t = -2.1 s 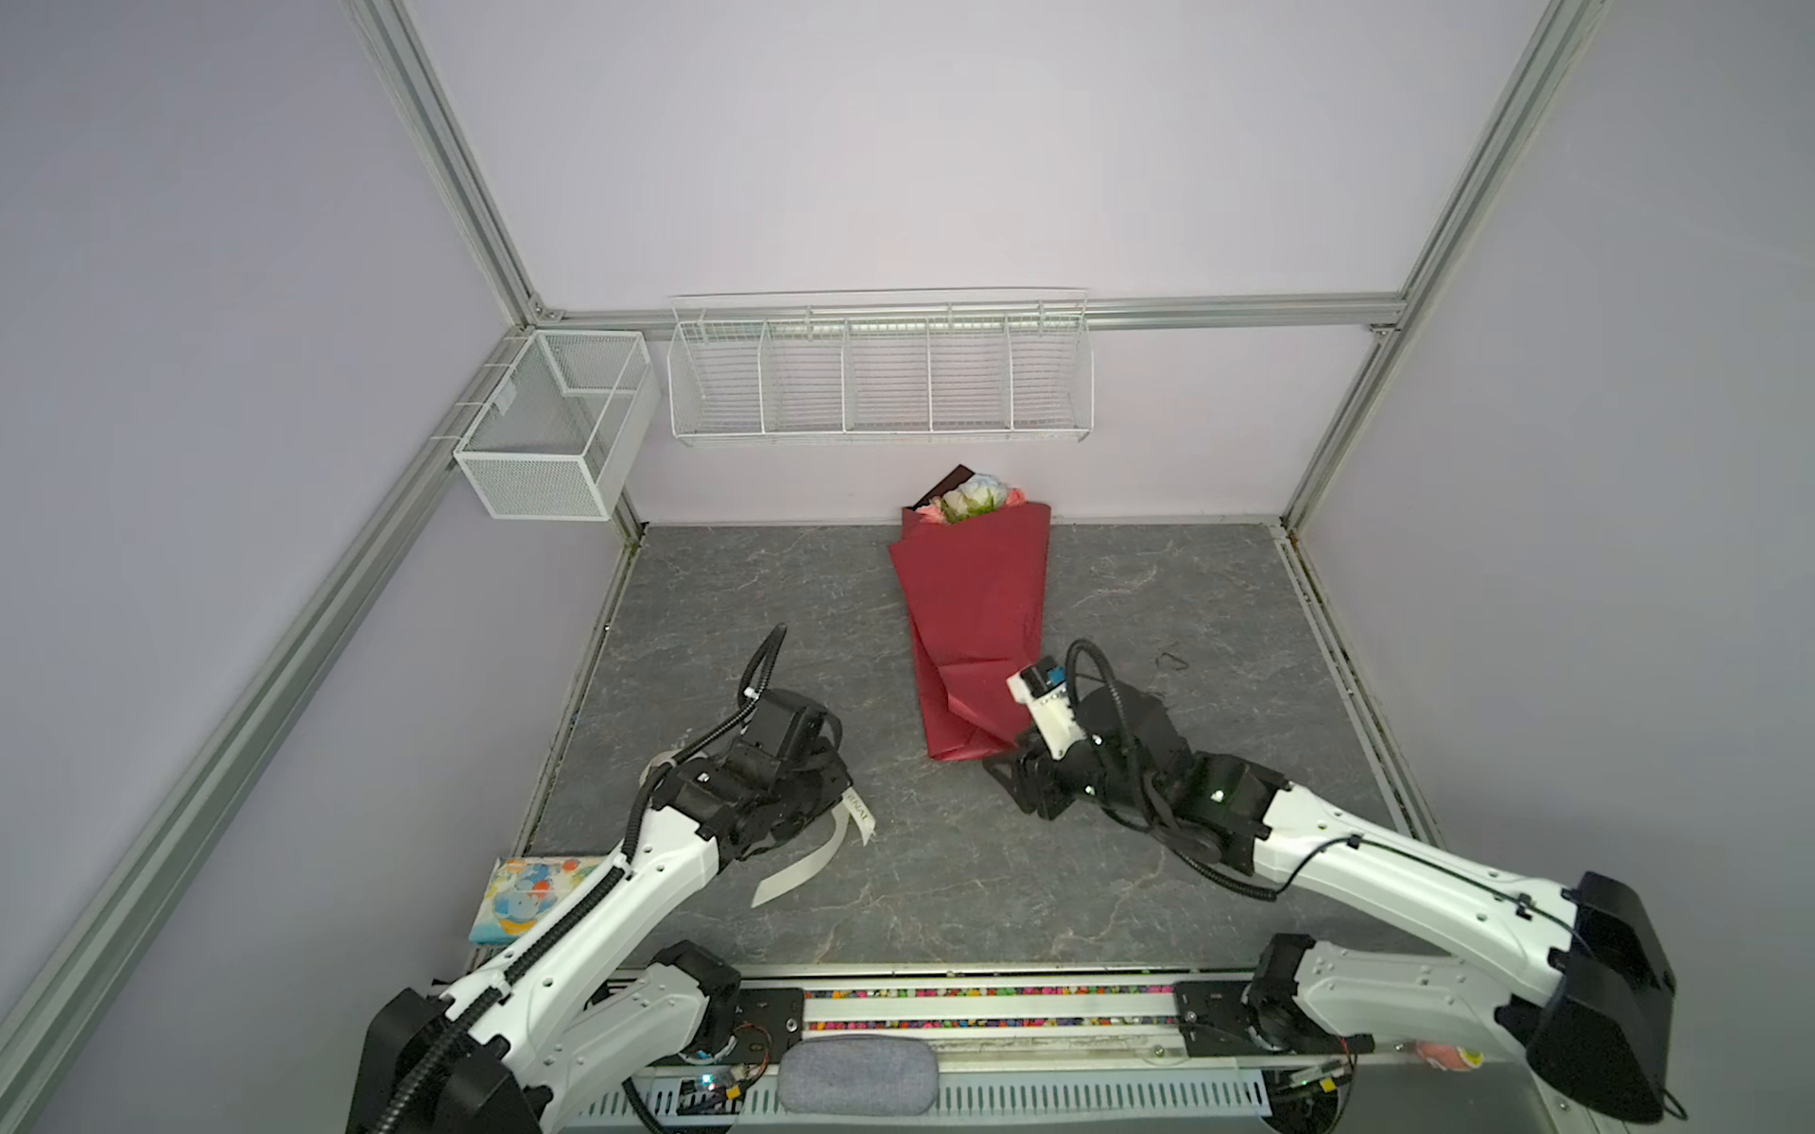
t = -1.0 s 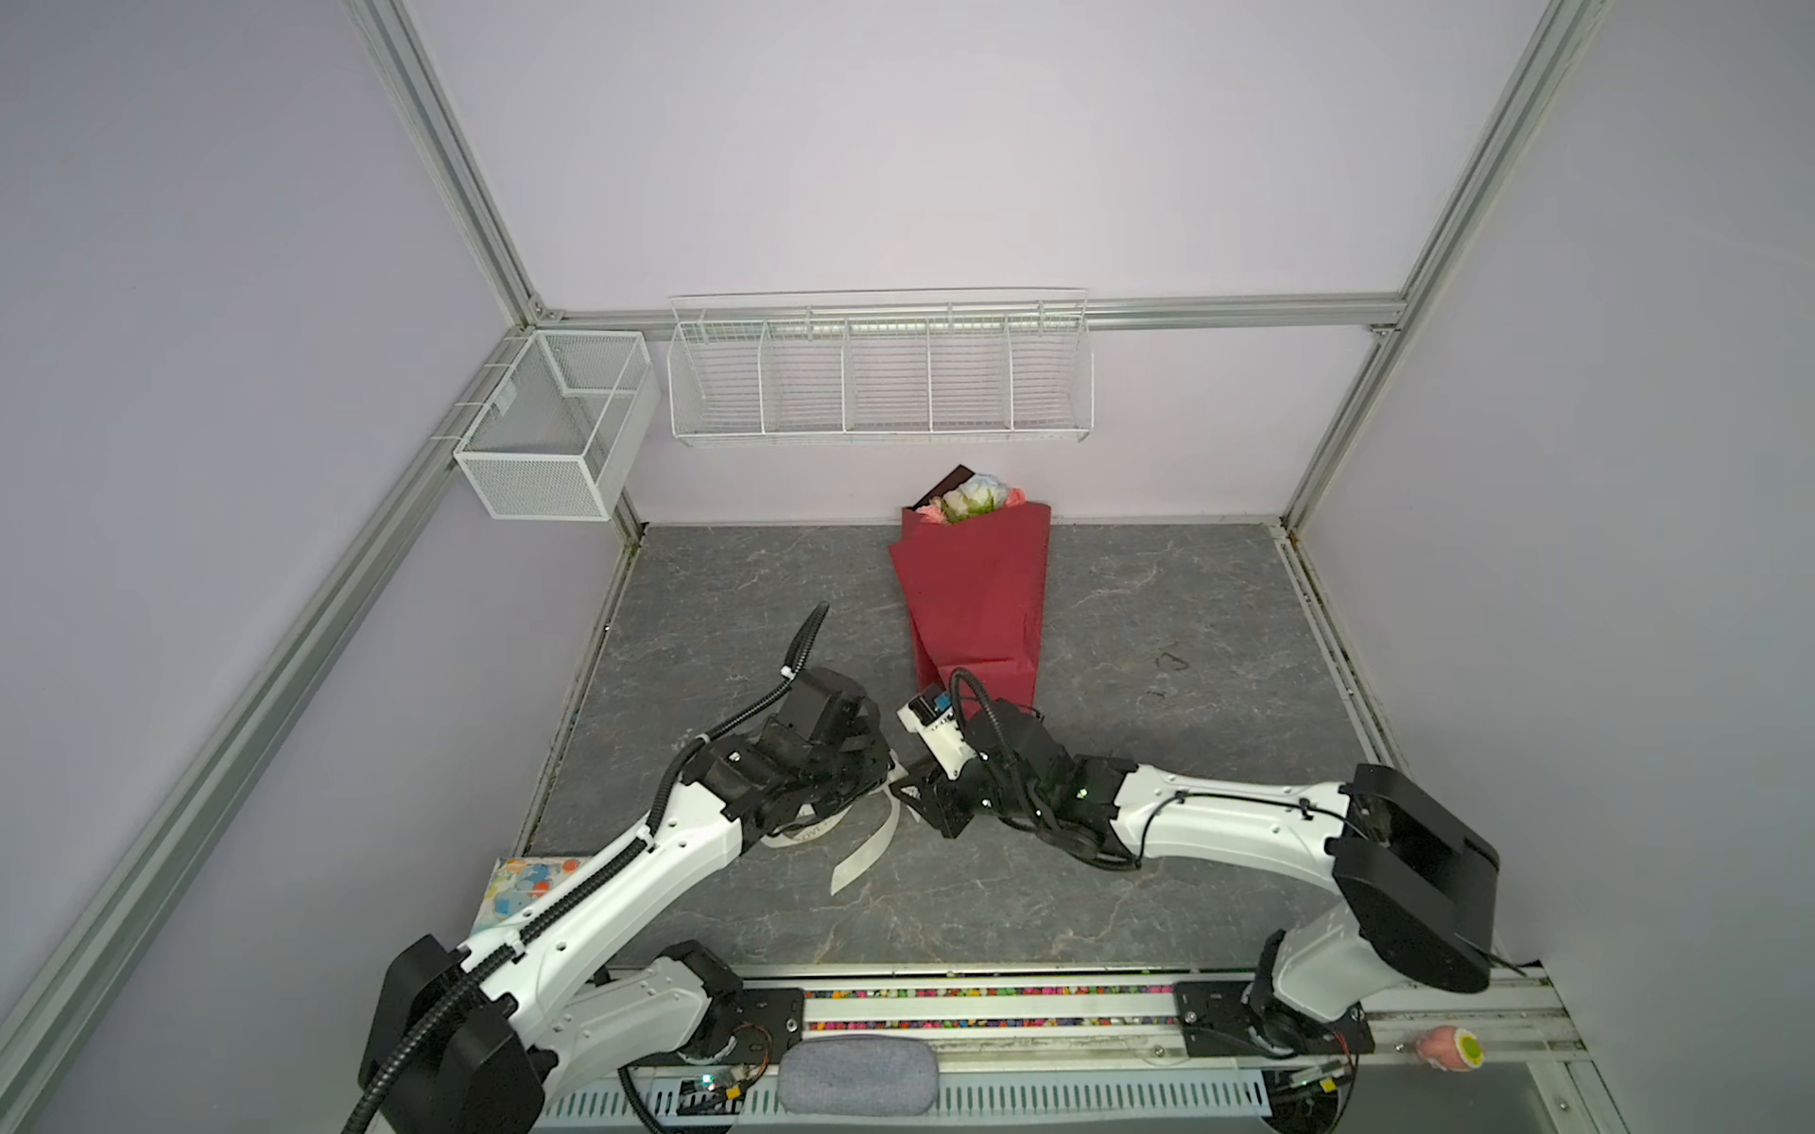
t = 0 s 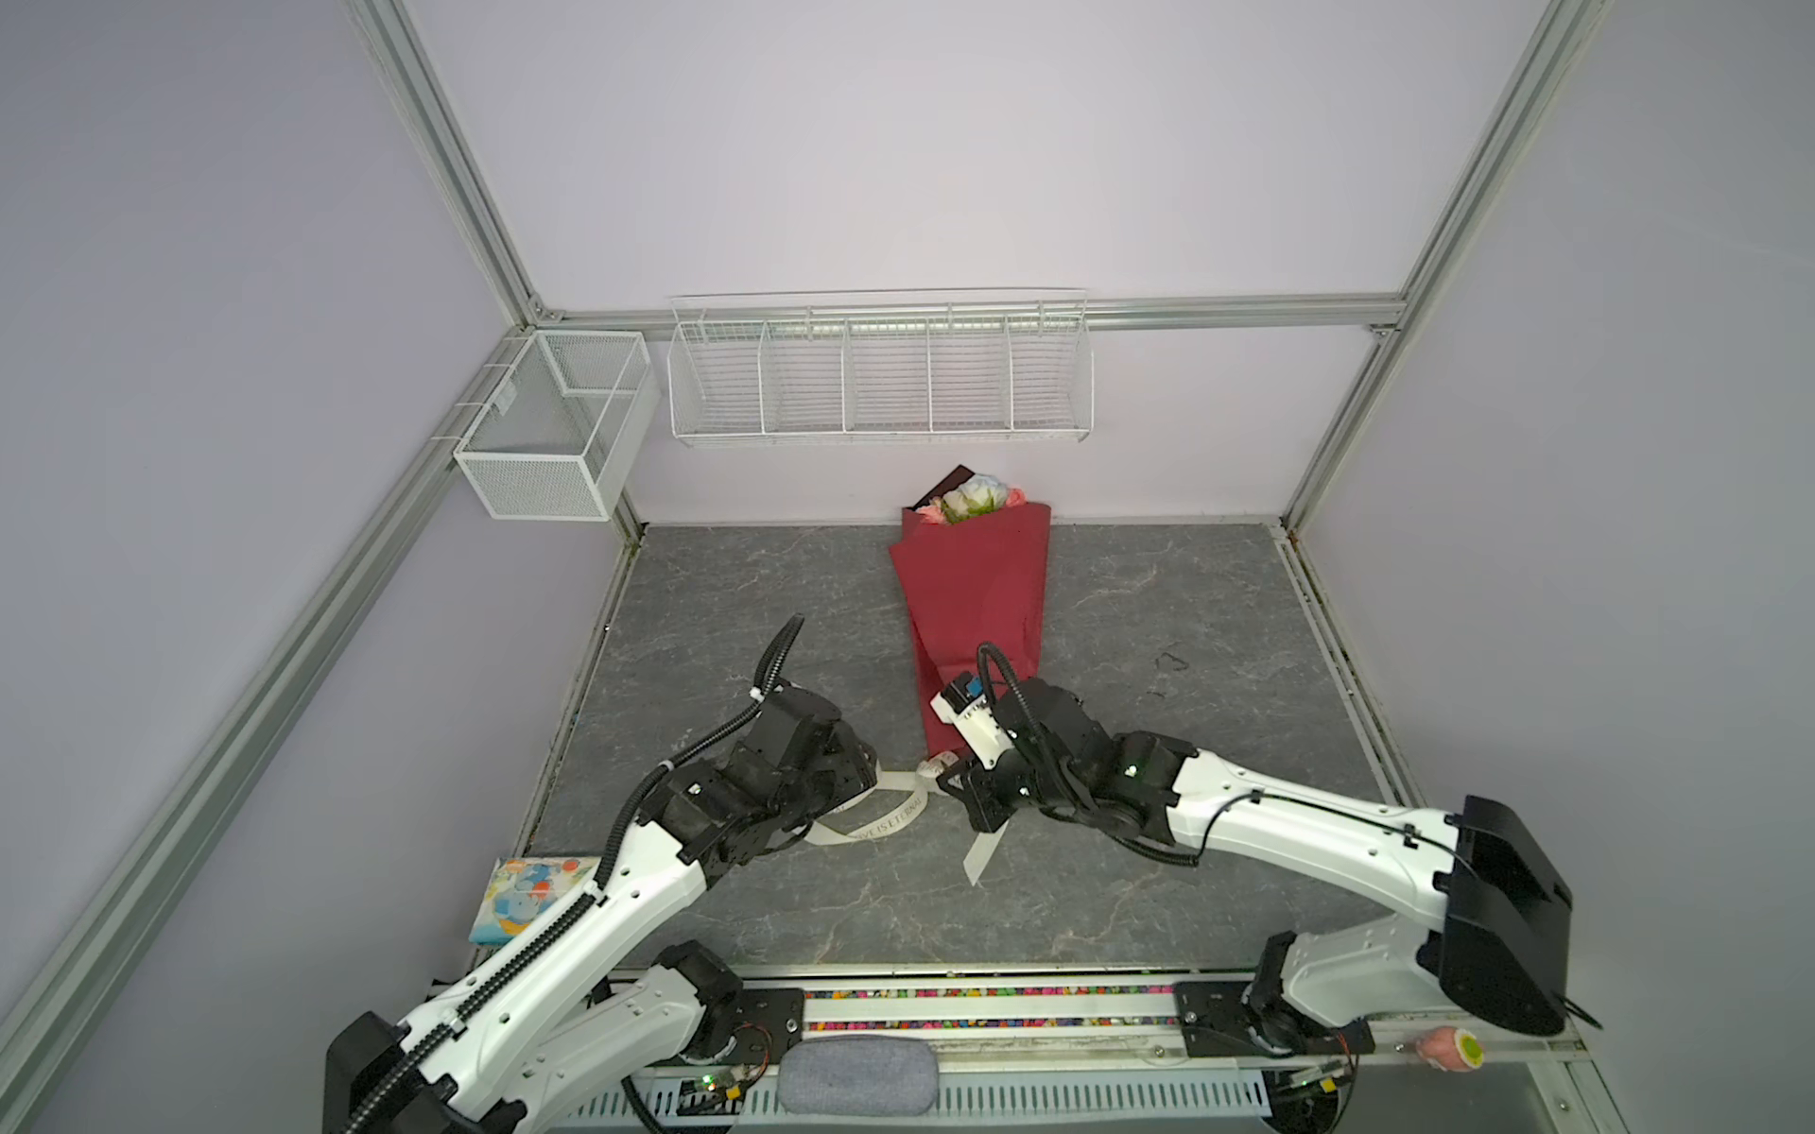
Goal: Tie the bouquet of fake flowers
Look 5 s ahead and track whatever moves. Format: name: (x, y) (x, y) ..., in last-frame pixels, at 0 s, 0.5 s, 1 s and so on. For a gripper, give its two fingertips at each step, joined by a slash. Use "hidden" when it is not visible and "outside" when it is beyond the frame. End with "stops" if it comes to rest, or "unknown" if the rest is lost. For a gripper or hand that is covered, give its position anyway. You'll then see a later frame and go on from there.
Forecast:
cream ribbon: (899, 805) (995, 801) (1092, 797) (1092, 794) (1092, 794) (1049, 751) (1074, 784) (1099, 816) (1106, 825) (1106, 825) (1062, 813)
left gripper: (859, 794)/(876, 757) (881, 794)/(893, 758) (902, 794)/(910, 760) (939, 816)/(947, 785) (910, 774)/(916, 763) (695, 675)/(698, 663) (805, 729)/(815, 715) (915, 782)/(933, 766) (957, 798)/(977, 788) (960, 801)/(974, 792) (891, 770)/(898, 760)
right gripper: (942, 785)/(936, 777) (1140, 744)/(1139, 734) (1339, 703)/(1341, 692) (1310, 703)/(1313, 692) (1322, 700)/(1324, 689) (1424, 709)/(1426, 697) (1419, 709)/(1421, 697) (1414, 709)/(1416, 697) (1415, 710)/(1417, 699) (1419, 713)/(1422, 701) (1382, 723)/(1385, 712)

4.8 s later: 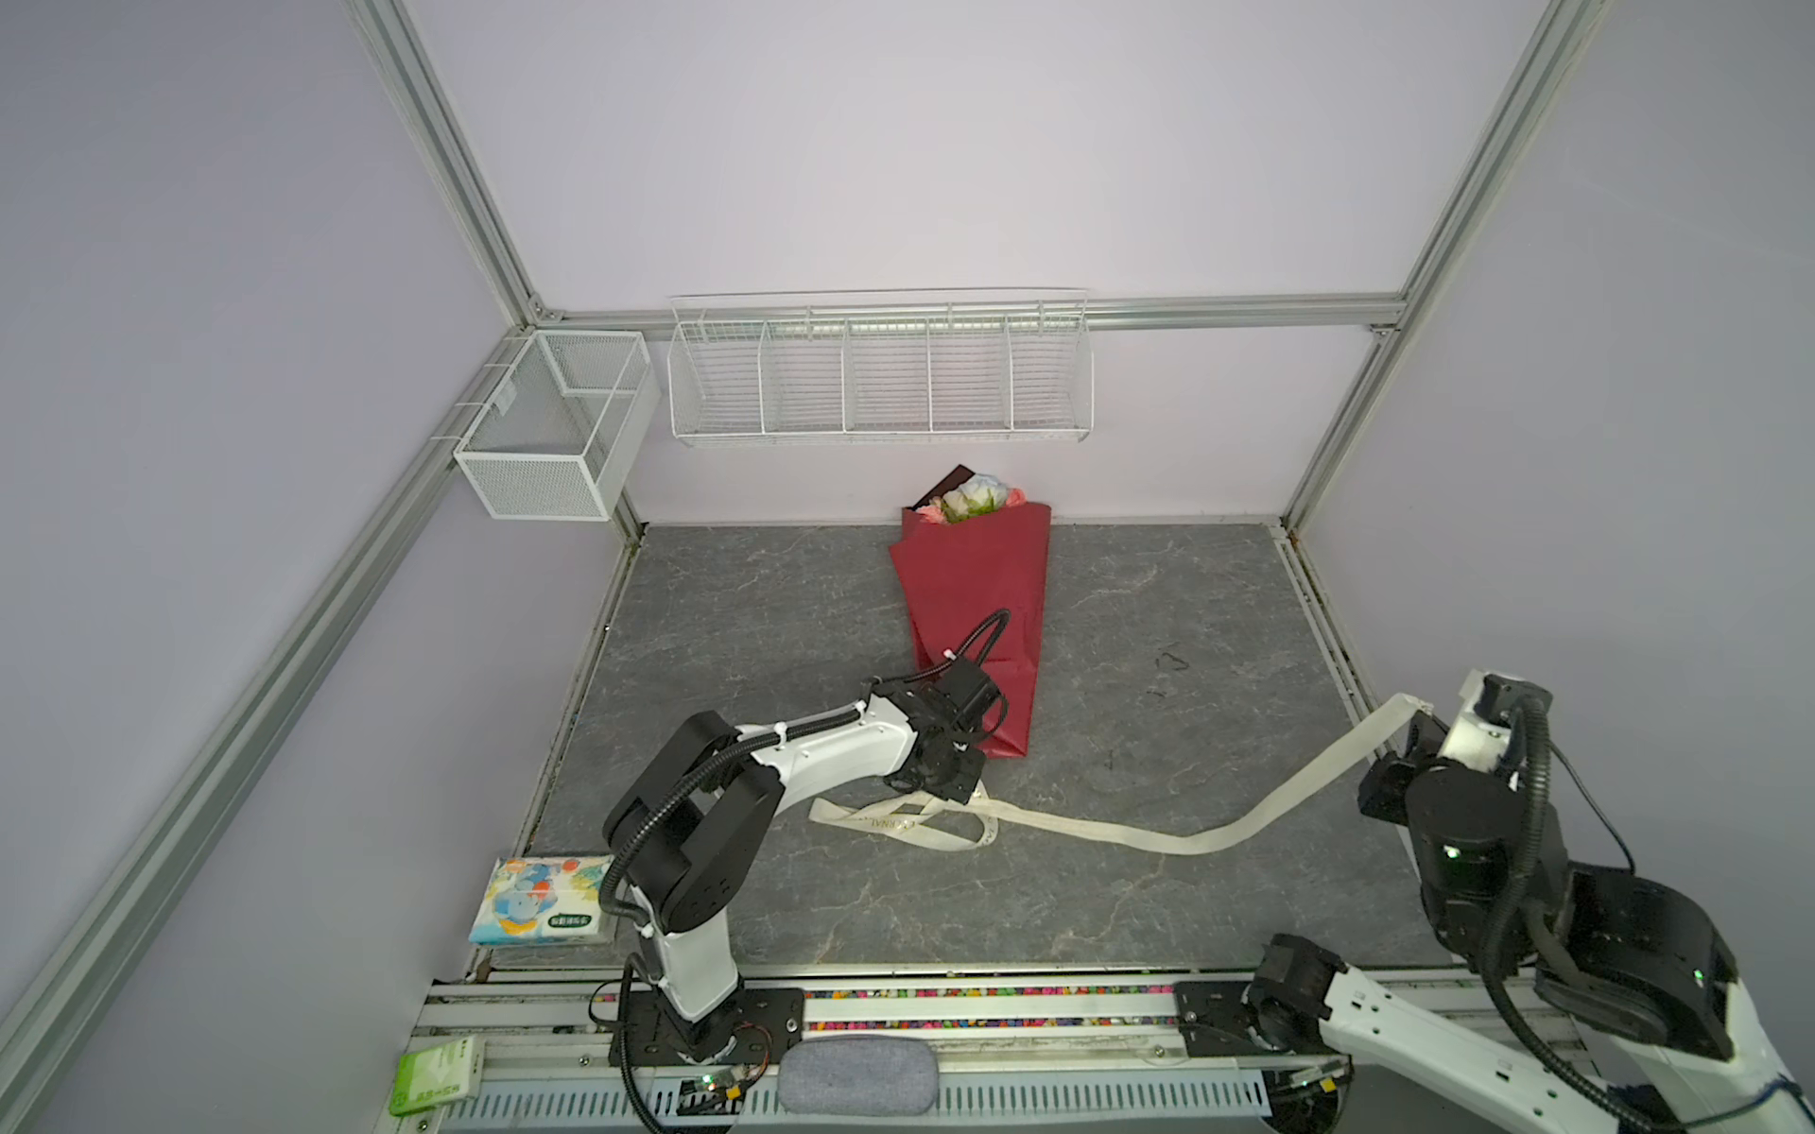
cream ribbon: (1106, 825) (996, 795) (955, 775) (993, 754) (993, 773) stops
left gripper: (961, 802)/(973, 794) (786, 723)/(787, 711) (647, 680)/(645, 667) (590, 675)/(596, 663) (630, 731)/(638, 719) (622, 745)/(644, 710) (653, 727)/(683, 688) (736, 730)/(774, 692) (824, 682)/(862, 642) (873, 631)/(905, 588) (908, 607)/(932, 576)
right gripper: (1421, 714)/(1424, 703) (1325, 736)/(1328, 724) (1339, 728)/(1339, 717) (1443, 678)/(1438, 666) (1401, 736)/(1393, 725) (1393, 735)/(1384, 723) (1355, 708)/(1328, 670) (1261, 754)/(1229, 716) (1158, 711)/(1122, 676) (1087, 644)/(1056, 610) (1048, 611)/(1024, 584)

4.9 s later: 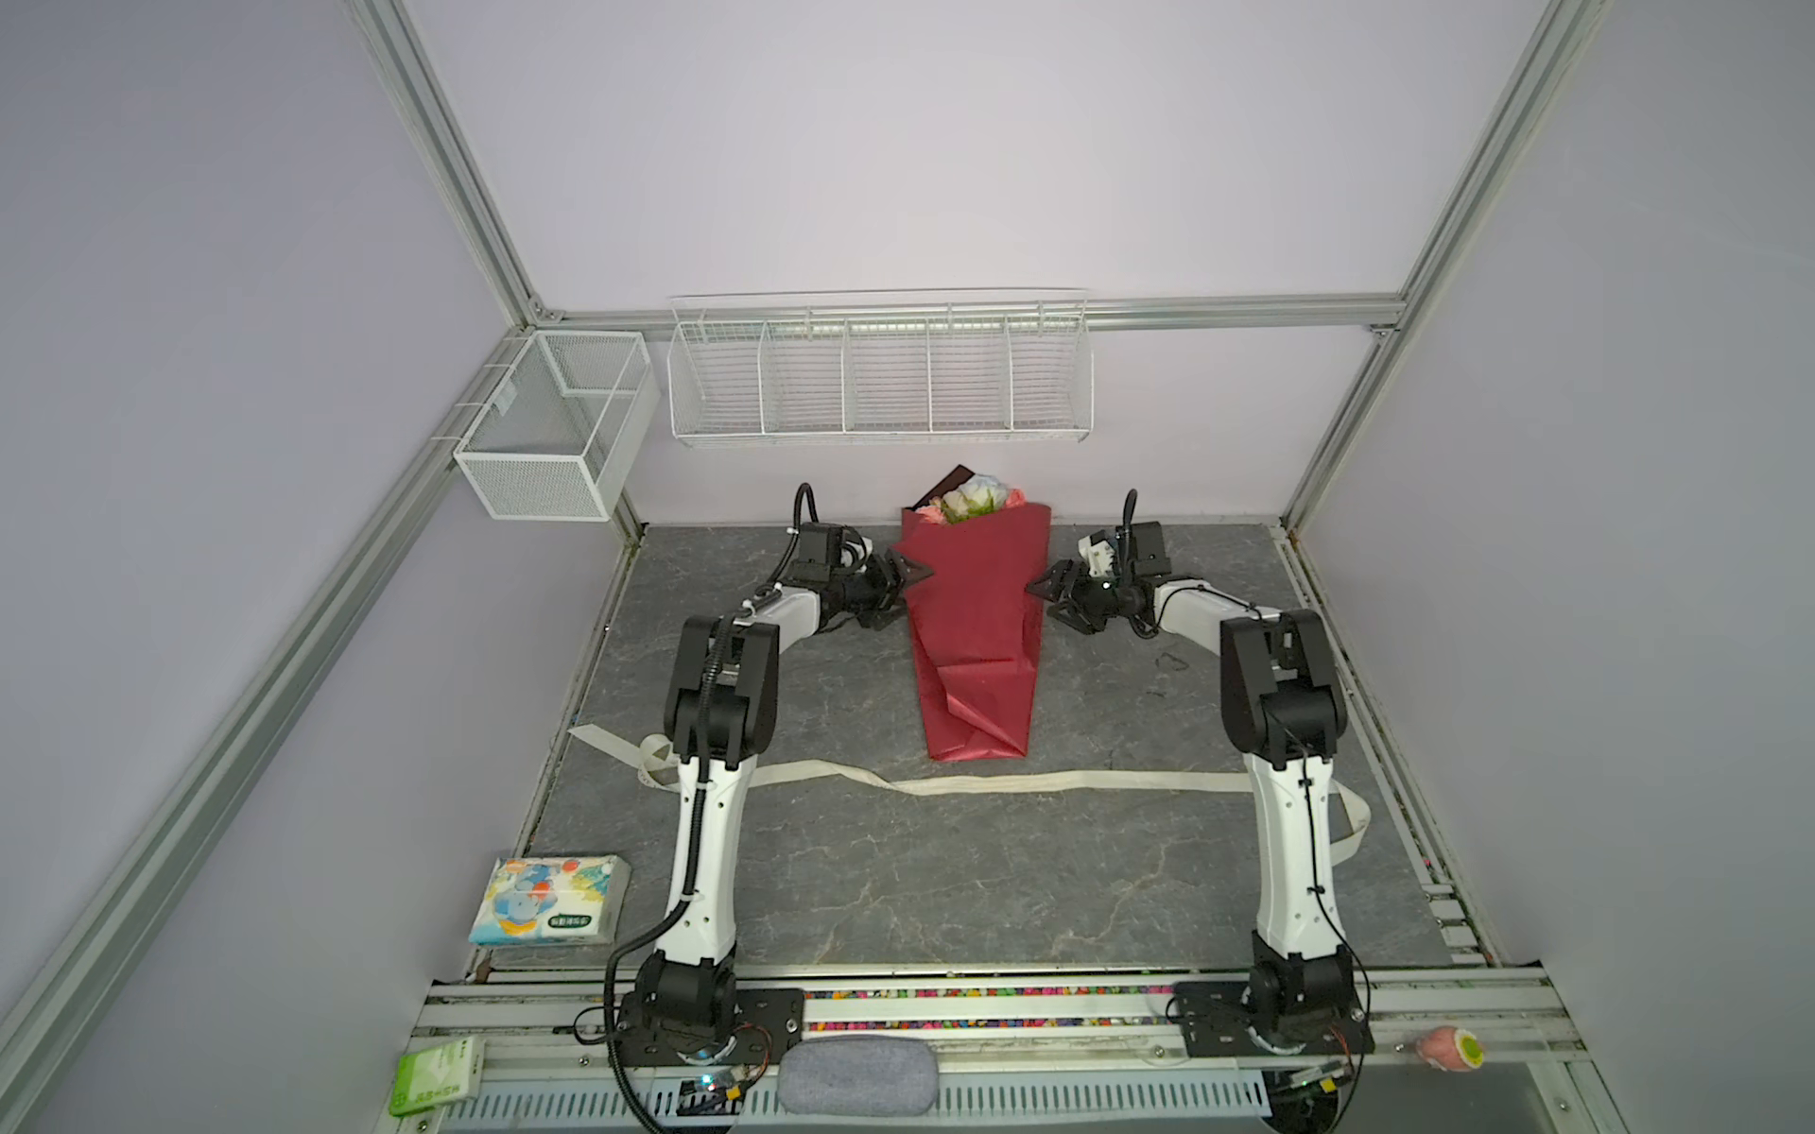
bouquet in red wrapping: (973, 612) (976, 610) (977, 630) (979, 665) (982, 747) (984, 769) (984, 750) stops
left gripper: (902, 610)/(930, 573) (930, 595)/(942, 587) (935, 610)/(945, 603) (939, 638)/(948, 632) (942, 713)/(950, 705) (944, 739)/(950, 733) (937, 731)/(950, 716) (917, 737)/(936, 701) (766, 739)/(795, 704) (666, 760)/(695, 720) (673, 775)/(692, 745)
right gripper: (1055, 618)/(1027, 587) (1021, 581)/(1012, 573) (1023, 595)/(1014, 587) (1024, 625)/(1016, 616) (1029, 707)/(1020, 699) (1037, 741)/(1028, 733) (1035, 730)/(1022, 714) (1083, 730)/(1066, 696) (1199, 740)/(1193, 703) (1185, 740)/(1194, 700) (1179, 735)/(1189, 696)

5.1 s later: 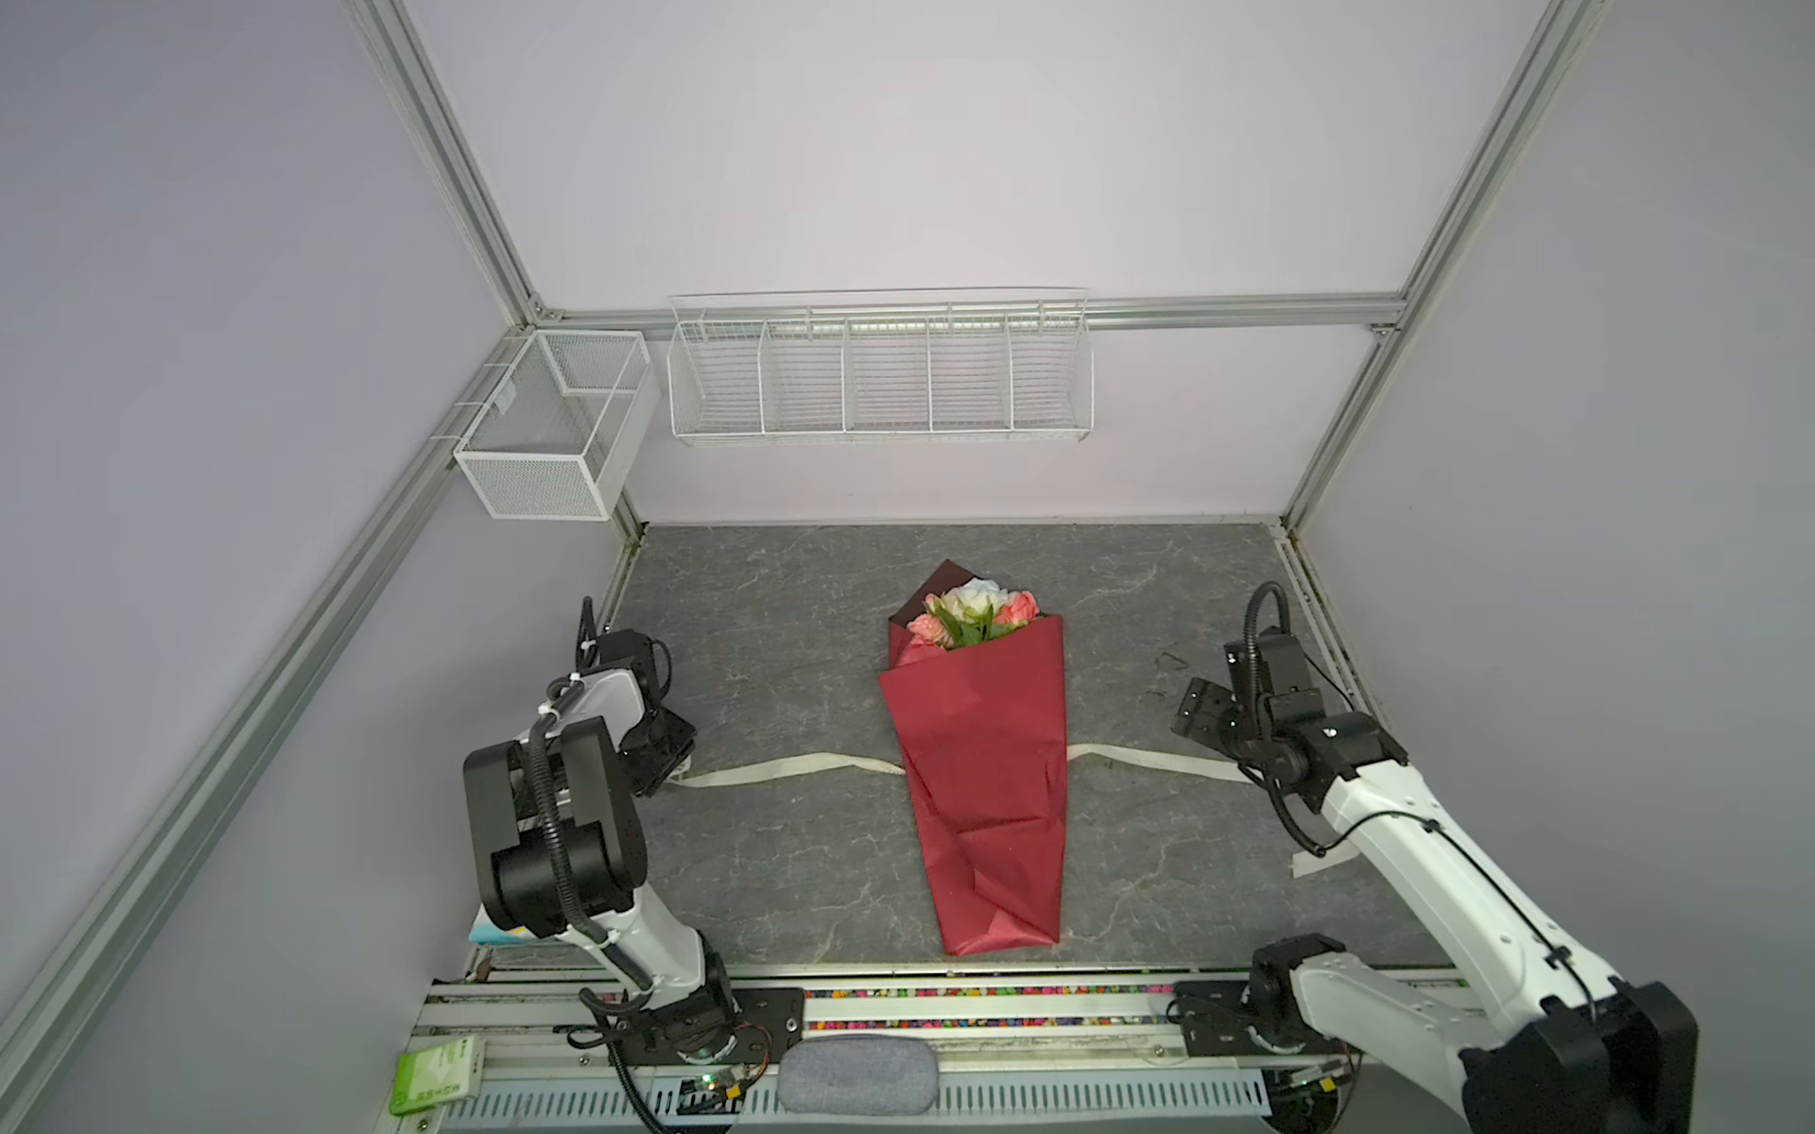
cream ribbon: (984, 768) (990, 768) (1000, 768) (1004, 768) (1000, 762) (983, 752) (946, 741) (919, 726) (969, 732) (954, 740) (934, 744)
left gripper: (675, 780)/(692, 751) (690, 758)/(698, 745) (719, 740)/(725, 731) (736, 734)/(741, 726) (722, 711)/(727, 702) (703, 695)/(707, 686) (732, 690)/(735, 682) (769, 712)/(772, 704) stops
right gripper: (1177, 734)/(1188, 695) (1230, 753)/(1244, 716) (1284, 782)/(1271, 747) (1302, 782)/(1274, 746) (1296, 773)/(1281, 754) (1259, 718)/(1254, 707) (1157, 660)/(1154, 649) (1089, 619)/(1086, 608) (1219, 639)/(1222, 628) (1172, 658)/(1175, 646) (1059, 656)/(1057, 644)

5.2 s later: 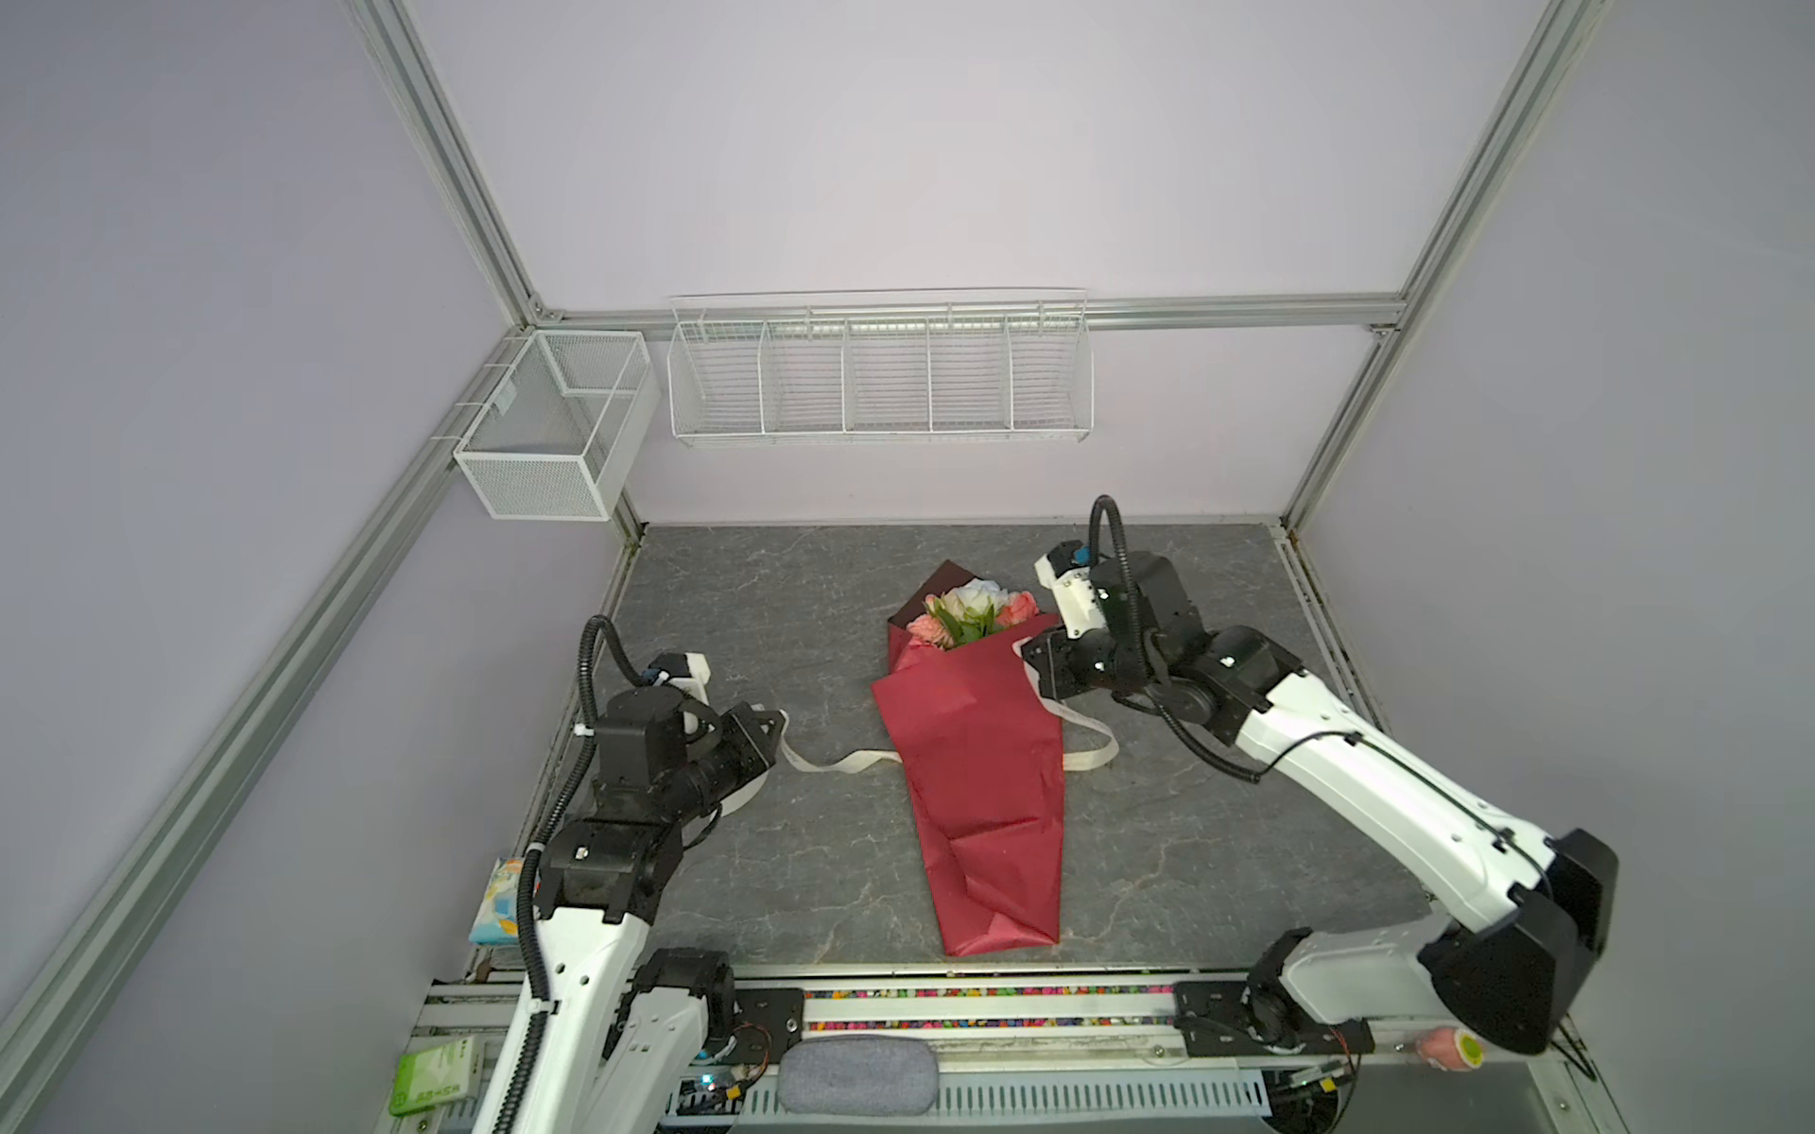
left gripper: (780, 723)/(783, 714) (775, 745)/(778, 736) (776, 731)/(779, 723) (777, 717)/(780, 709) (815, 687)/(818, 678) (921, 659)/(924, 650) (976, 677)/(981, 668) (978, 693)/(989, 680) (947, 743)/(977, 713) (959, 794)/(986, 765) (964, 806)/(994, 778)
right gripper: (1021, 655)/(1018, 644) (948, 665)/(945, 654) (906, 675)/(904, 666) (865, 686)/(862, 678) (874, 755)/(860, 732) (1002, 759)/(974, 716) (1020, 767)/(992, 724) (1011, 734)/(989, 702) (1032, 688)/(1024, 676) (1044, 695)/(1038, 684) (1046, 697)/(1040, 686)

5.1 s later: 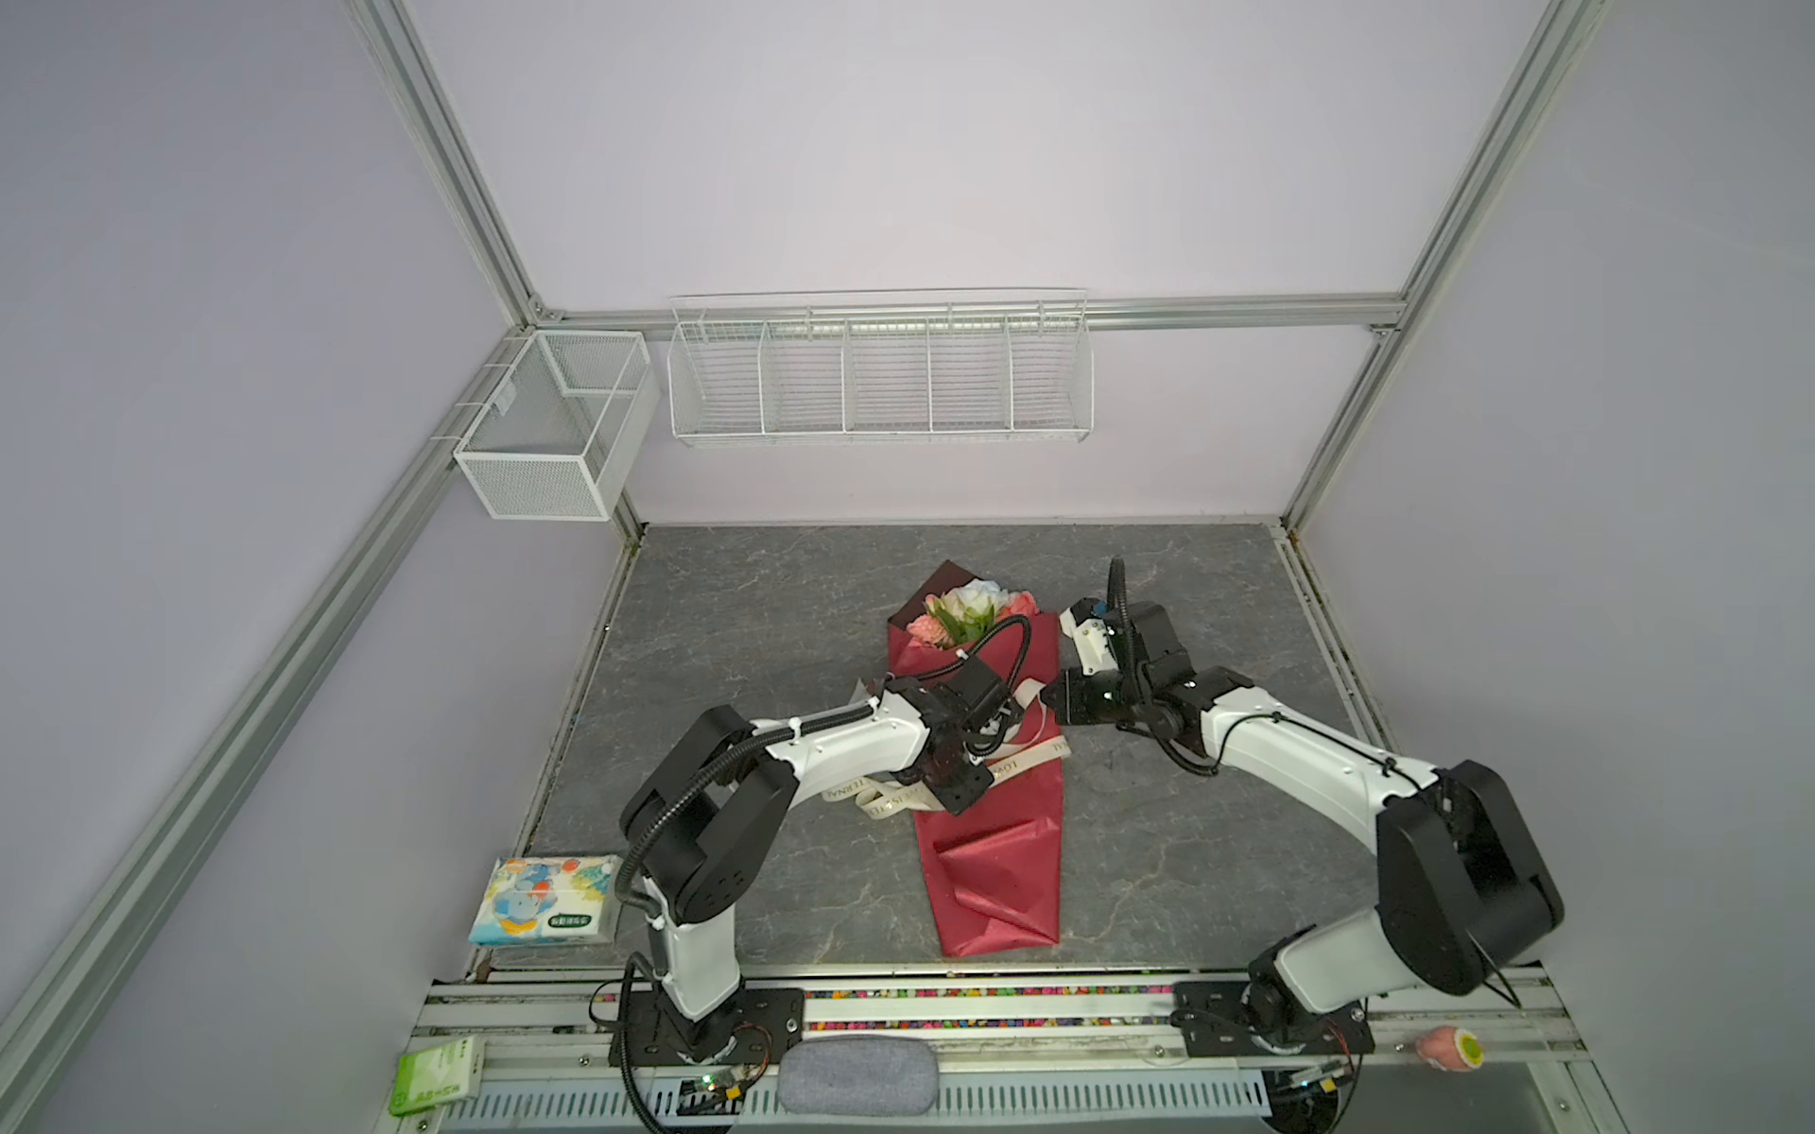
right gripper: (1047, 697)/(1041, 686) (1042, 704)/(1037, 692) (1041, 706)/(1035, 695) (1041, 708)/(1035, 696) (1034, 709)/(1028, 697) (1024, 709)/(1016, 695) (1025, 746)/(1012, 728) (1022, 778)/(1012, 753) (1014, 791)/(1010, 762) (1006, 783)/(1002, 752) (1004, 780)/(998, 748)

